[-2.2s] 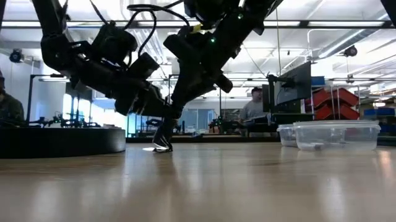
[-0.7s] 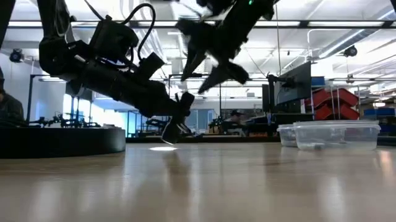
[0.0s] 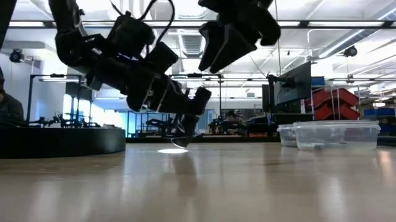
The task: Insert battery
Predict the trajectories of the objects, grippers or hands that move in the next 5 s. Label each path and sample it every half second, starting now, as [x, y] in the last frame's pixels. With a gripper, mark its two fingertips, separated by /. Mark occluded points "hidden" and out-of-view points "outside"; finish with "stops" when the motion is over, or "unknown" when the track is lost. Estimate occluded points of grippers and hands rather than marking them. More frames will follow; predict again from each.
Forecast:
right gripper: [200, 70]/[212, 73] [196, 76]/[216, 86] [196, 83]/[213, 93] [197, 91]/[211, 99] [197, 99]/[208, 105] [198, 99]/[203, 105] [199, 100]/[200, 105] [197, 92]/[209, 95] [202, 56]/[203, 60] [198, 93]/[213, 100] [198, 94]/[206, 98]

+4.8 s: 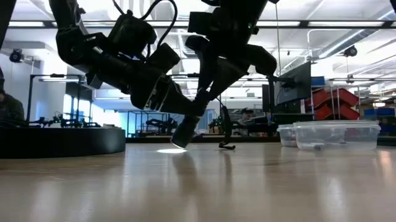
black flashlight with wrist strap: [191, 119] [189, 122] [189, 120] [189, 118] [187, 120] [194, 112] [196, 110] [195, 111] [193, 112] stops
left gripper: [202, 113]/[198, 107] [200, 116]/[196, 110] [198, 116]/[194, 110] [199, 115]/[195, 109] [197, 117]/[194, 111] [203, 106]/[199, 101] [205, 103]/[200, 98] [203, 104]/[199, 99] stops
right gripper: [197, 95]/[209, 101] [199, 93]/[202, 95] [192, 75]/[197, 76] [222, 92]/[225, 94] [212, 99]/[215, 101] [203, 76]/[206, 79] [200, 66]/[208, 70] [201, 78]/[214, 84] [203, 85]/[213, 91] [204, 87]/[216, 92] [203, 89]/[214, 95]

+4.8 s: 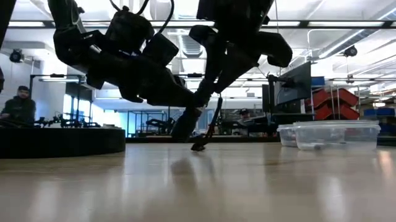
black flashlight with wrist strap: [192, 112] [191, 114] [190, 116] [188, 121] [191, 119] [193, 116] [191, 118] [190, 119] stops
left gripper: [202, 104]/[197, 99] [201, 106]/[197, 101] [200, 108]/[196, 102] [199, 112]/[195, 106] [200, 110]/[196, 105] [201, 109]/[197, 103] [201, 110]/[197, 105] [200, 112]/[196, 106] stops
right gripper: [204, 88]/[217, 93] [200, 92]/[210, 98] [197, 96]/[204, 102] [195, 103]/[208, 102] [204, 86]/[215, 91] [206, 76]/[219, 86] [199, 84]/[216, 93] [197, 90]/[210, 98] [196, 98]/[205, 106] [196, 98]/[204, 104] [200, 93]/[214, 94]

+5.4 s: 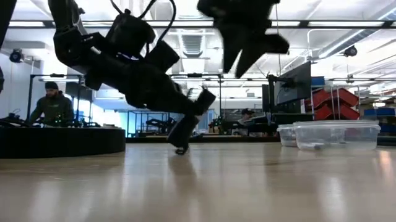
black flashlight with wrist strap: [191, 118] [196, 113] [200, 129] [203, 142] stops
round black wall clock: [53, 142] [53, 142] [53, 142] [53, 142] [53, 142] [53, 142] [53, 142] [53, 142] [49, 143] [44, 145] [39, 146]
left gripper: [202, 112]/[197, 107] [205, 108]/[200, 102] [200, 129]/[207, 125] [196, 147]/[212, 143] [192, 146]/[212, 140] [174, 129]/[202, 125] [137, 112]/[162, 110] [100, 96]/[122, 95] [85, 103]/[107, 102] [74, 117]/[98, 114] [64, 130]/[89, 126]
right gripper: [225, 73]/[238, 78] [261, 49]/[264, 52] [270, 79]/[275, 81] [274, 105]/[282, 106] [260, 102]/[265, 103] [232, 78]/[236, 82] [161, 93]/[168, 98] [91, 109]/[100, 114] [86, 121]/[94, 126] [96, 133]/[103, 136] [107, 146]/[112, 147]

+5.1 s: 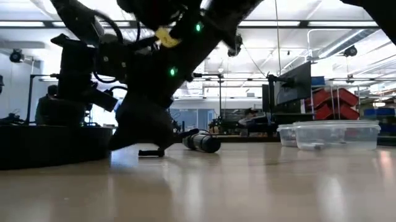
round black wall clock: [38, 146] [31, 147] [31, 147] [36, 149] [36, 132] [40, 117] [43, 106] [51, 101] [61, 86] [72, 68] [92, 72]
left gripper: [62, 133]/[87, 128] [0, 111]/[20, 117] [0, 129]/[0, 117] [0, 151]/[3, 129] [0, 147]/[3, 123] [0, 143]/[1, 116] [0, 137]/[0, 109] [0, 131]/[0, 103] outside outside outside
right gripper: [109, 148]/[114, 149] [95, 131]/[100, 133] [94, 138]/[124, 136] [94, 142]/[123, 151] [87, 131]/[103, 162] [81, 108]/[105, 156] [85, 87]/[107, 129] [97, 78]/[115, 118] [104, 55]/[119, 86] [110, 27]/[120, 48] [125, 23]/[128, 40]

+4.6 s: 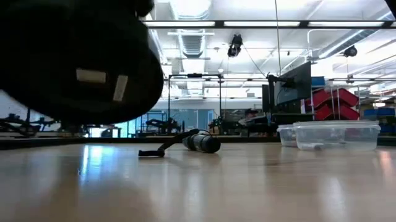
round black wall clock: [74, 65] [96, 74] [118, 83] [132, 88] [136, 89] [140, 90] [145, 89] [118, 104] [65, 139] [41, 143] [44, 125]
left gripper: outside outside outside [59, 114]/[61, 99] [71, 131]/[70, 106] [83, 149]/[80, 114] [97, 150]/[90, 120] [42, 159]/[53, 133] [0, 166]/[9, 136] [0, 159]/[2, 130] [0, 140]/[5, 112]
right gripper: [111, 22]/[121, 40] [128, 24]/[130, 40] [145, 26]/[140, 40] [156, 28]/[145, 41] [158, 30]/[143, 45] [161, 31]/[141, 48] [163, 31]/[141, 48] [184, 49]/[170, 59] [238, 46]/[242, 50] [255, 80]/[260, 81] [278, 98]/[283, 100]

